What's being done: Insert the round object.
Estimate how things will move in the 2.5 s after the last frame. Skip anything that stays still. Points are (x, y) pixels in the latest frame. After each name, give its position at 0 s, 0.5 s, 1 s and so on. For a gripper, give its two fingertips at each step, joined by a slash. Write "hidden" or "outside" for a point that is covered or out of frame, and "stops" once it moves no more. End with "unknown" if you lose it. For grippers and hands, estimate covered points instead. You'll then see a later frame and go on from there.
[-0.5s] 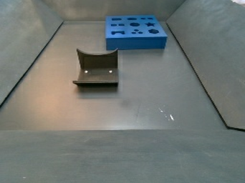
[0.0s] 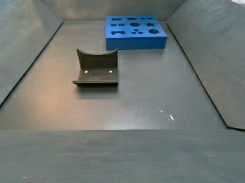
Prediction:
brown cylindrical peg: hidden (132, 5) (134, 9) (136, 12) stops
robot gripper: outside outside (129, 3)/(142, 4) (131, 7)/(144, 8) (131, 8)/(144, 8) (130, 11)/(143, 12)

